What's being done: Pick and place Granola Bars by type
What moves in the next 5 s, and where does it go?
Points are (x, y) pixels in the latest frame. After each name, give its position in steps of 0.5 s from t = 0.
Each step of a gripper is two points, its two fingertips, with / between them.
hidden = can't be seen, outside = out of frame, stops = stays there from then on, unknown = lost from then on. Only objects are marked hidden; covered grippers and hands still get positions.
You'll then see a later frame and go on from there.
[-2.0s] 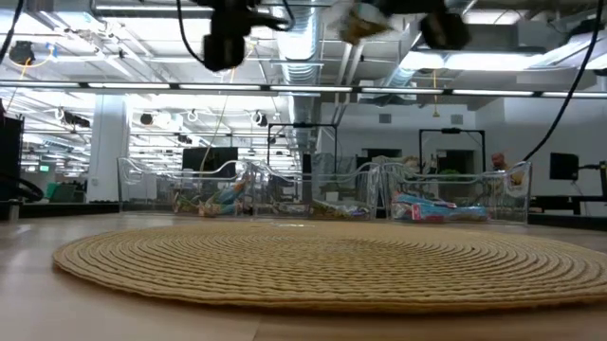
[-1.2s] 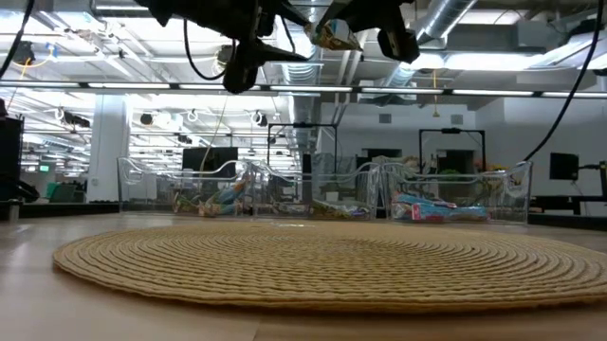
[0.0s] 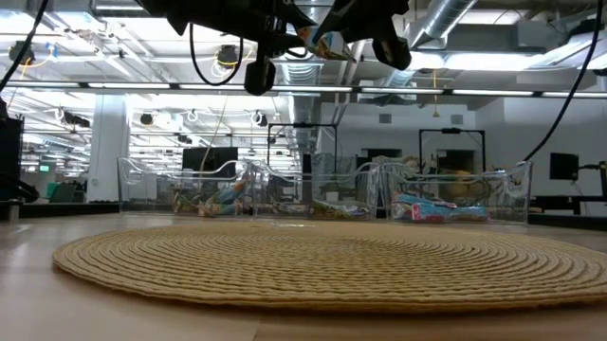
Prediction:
blue and orange wrapped granola bar: (324, 44) (290, 119) (236, 131) (193, 139) (199, 200) stops
robot's left gripper: (331, 40)/(332, 37) (301, 102)/(303, 100) (236, 109)/(238, 109) (206, 120)/(208, 119) (213, 120)/(223, 117) (229, 70)/(237, 61) (227, 34)/(234, 22) (232, 25)/(237, 11) (228, 35)/(234, 20) outside (202, 3)/outside
robot's right gripper: (317, 45)/(318, 46) (337, 75)/(352, 93) (344, 47)/(360, 66) (357, 33)/(369, 43) (360, 14)/(367, 26) (436, 23)/(432, 43) (472, 31)/(461, 51) (482, 62)/(472, 77) (506, 104)/(492, 115) (505, 128)/(492, 138) (504, 128)/(492, 138)

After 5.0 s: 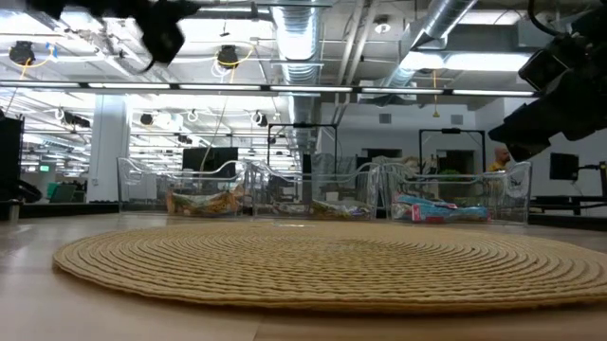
robot's left gripper: (202, 3)/outside (127, 80)/(107, 60) (151, 85)/(137, 71) (147, 81)/(132, 70) (154, 91)/(142, 80) stops
robot's right gripper: (504, 128)/(492, 138) (504, 128)/(491, 138) (504, 127)/(491, 137) (504, 127)/(491, 137) (504, 127)/(491, 137) (490, 67)/(479, 80) (494, 67)/(483, 80) stops

